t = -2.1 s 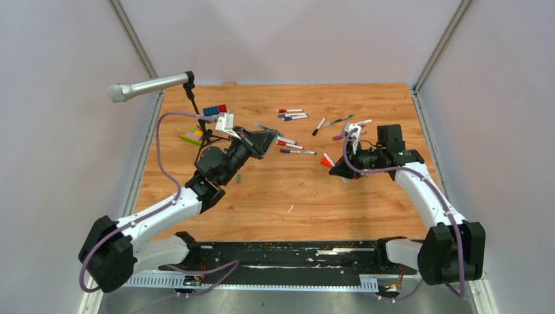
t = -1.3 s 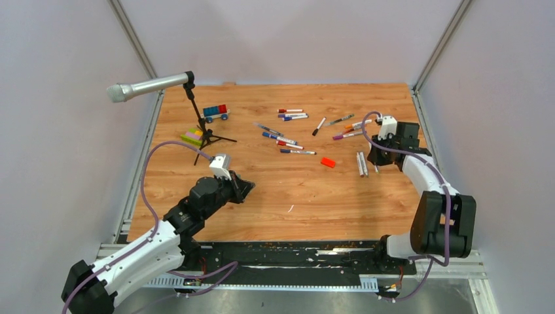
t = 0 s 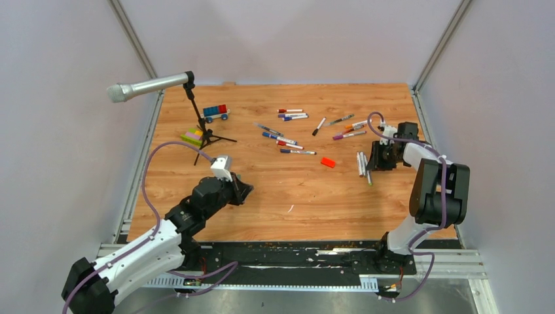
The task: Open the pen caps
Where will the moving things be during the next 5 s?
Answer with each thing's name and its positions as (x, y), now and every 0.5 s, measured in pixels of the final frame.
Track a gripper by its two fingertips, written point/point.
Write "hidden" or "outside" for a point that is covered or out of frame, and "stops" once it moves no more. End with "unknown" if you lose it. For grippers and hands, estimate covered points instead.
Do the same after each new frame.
robot's left gripper: (251, 186)/(251, 186) (249, 187)/(249, 187) (249, 179)/(249, 179) (245, 178)/(249, 179) (248, 166)/(257, 168) (256, 168)/(266, 170) (229, 181)/(250, 183) (225, 189)/(245, 191) (225, 192)/(245, 194) (226, 191)/(246, 193) (232, 190)/(251, 191)
robot's right gripper: (367, 168)/(371, 168) (364, 161)/(370, 160) (362, 160)/(368, 158) (361, 160)/(367, 158) (360, 160)/(366, 158) (352, 161)/(357, 157) (318, 163)/(318, 151) (309, 153)/(309, 143) (306, 154)/(307, 148) (306, 154)/(306, 154) (301, 160)/(301, 159)

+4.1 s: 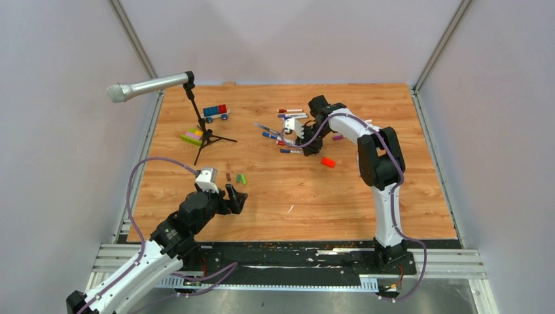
white pen with blue tip: (300, 153) (300, 153) (292, 161) (298, 170) (306, 178) (306, 180) (306, 181) (308, 184) (309, 186) (311, 188) (314, 189)
blue pen cap: (285, 151) (285, 152) (277, 159) (284, 164) (292, 168) (293, 170) (295, 171) (294, 170) (280, 153) (264, 140) (249, 144)
robot's left gripper: (226, 192)/(246, 194) (226, 191)/(246, 194) (237, 189)/(253, 190) (251, 178)/(262, 176) (274, 170)/(282, 170) (287, 165)/(295, 165) (296, 166)/(297, 166) (300, 169)/(300, 169) (304, 170)/(304, 170) (255, 127)/(255, 127) (247, 145)/(247, 145)
robot's right gripper: (306, 155)/(306, 150) (306, 154)/(306, 154) (298, 163)/(298, 163) (304, 183)/(304, 182) (311, 183)/(311, 182) (310, 184)/(310, 183) (309, 185)/(309, 184) (309, 190)/(308, 181) (307, 185)/(307, 184) stops

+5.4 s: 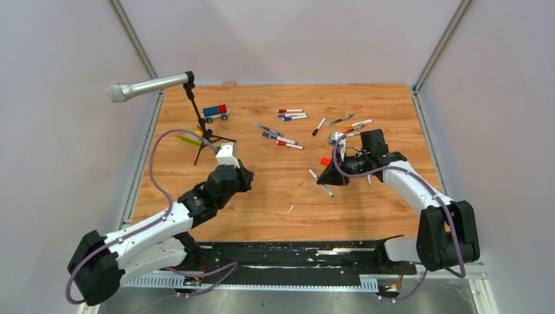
white pen with blue tip: (322, 183) (323, 182) (323, 181) (324, 181) (335, 172) (358, 160) (370, 160) (371, 167) (373, 172) stops
robot's left gripper: (251, 172)/(251, 172) (258, 174)/(258, 174) (255, 174)/(255, 174) (249, 175)/(254, 175) (246, 173)/(254, 174) (244, 175)/(260, 177) (239, 176)/(257, 178) (239, 178)/(257, 179) (240, 177)/(257, 178) (239, 178)/(257, 180) (238, 184)/(257, 186)
robot's right gripper: (317, 181)/(317, 180) (318, 180)/(318, 179) (319, 179)/(319, 178) (320, 178)/(320, 178) (327, 173)/(327, 172) (357, 153)/(358, 153) (372, 159)/(373, 159) (372, 165)/(373, 165) (370, 166)/(374, 166) (367, 161)/(372, 161) (342, 150)/(346, 141)

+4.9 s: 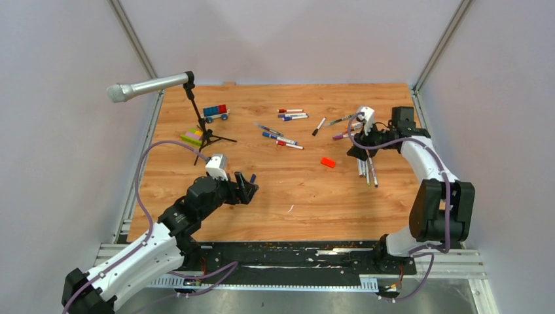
white pen with red tip: (291, 146) (291, 146) (291, 146) (291, 146) (290, 160) (297, 176) (325, 175) (332, 175) stops
red pen cap: (282, 143) (282, 143) (282, 143) (282, 143) (279, 157) (287, 171) (317, 165) (325, 163) (326, 163) stops
robot's left gripper: (238, 183)/(257, 185) (239, 188)/(257, 189) (238, 189)/(257, 191) (239, 190)/(258, 192) (240, 189)/(258, 191) (252, 183)/(263, 183) (265, 168)/(273, 165) (273, 161)/(285, 161) (310, 158)/(320, 158) (316, 160)/(328, 159) (326, 162)/(326, 162)
robot's right gripper: (347, 153)/(352, 145) (308, 148)/(311, 135) (297, 148)/(302, 138) (297, 150)/(299, 145) (294, 157)/(294, 157) (301, 178)/(301, 178) (331, 181)/(331, 181) (338, 178)/(338, 178) (336, 179)/(336, 178) (331, 180)/(331, 180) (330, 183)/(330, 183)

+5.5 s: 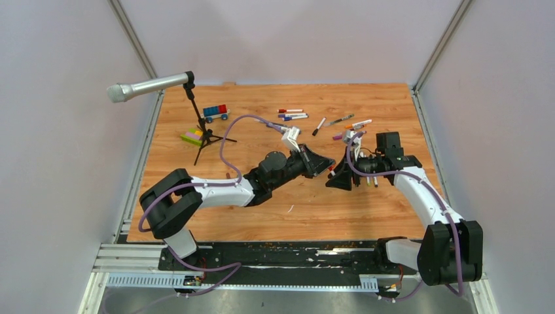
white pen with red tip: (331, 175) (328, 175) (327, 176) (336, 186) (345, 185) hidden (388, 169) (386, 171) (380, 175) stops
red pen cap: (330, 167) (328, 168) (324, 170) (291, 135) (280, 134) hidden hidden hidden hidden (265, 186) (263, 185)
robot's left gripper: (334, 161)/(334, 161) (329, 162)/(329, 162) (324, 160)/(324, 160) (279, 121)/(279, 121) (275, 143)/(275, 143) (259, 171)/(259, 171) (258, 178)/(258, 178) (258, 179)/(258, 179) (259, 180)/(259, 180) (266, 182)/(266, 182) (265, 180)/(265, 180)
robot's right gripper: (325, 184)/(326, 177) (324, 184)/(324, 183) (322, 182)/(322, 180) (327, 192)/(327, 191) (346, 176)/(347, 176) (377, 165)/(378, 165) (380, 170)/(381, 170) (378, 173)/(380, 173) (377, 173)/(381, 173) (376, 172)/(381, 172) (374, 167)/(379, 167)

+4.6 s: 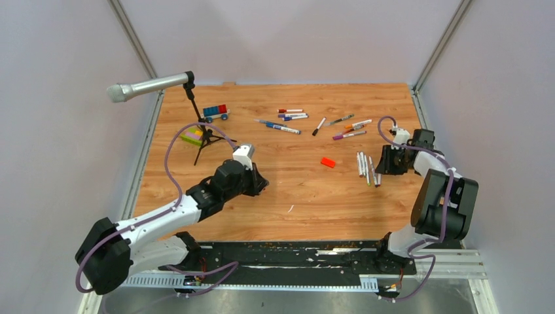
robot's left gripper: (266, 182)/(266, 182) (264, 180)/(265, 180) (258, 176)/(265, 178) (257, 166)/(266, 169) (236, 168)/(258, 174) (234, 171)/(257, 175) stops
robot's right gripper: (376, 170)/(381, 170) (374, 168)/(379, 167) (374, 168)/(379, 167) (373, 165)/(378, 164) (372, 149)/(377, 147) (364, 121)/(369, 120) (339, 121)/(346, 120) (331, 117)/(341, 116) stops

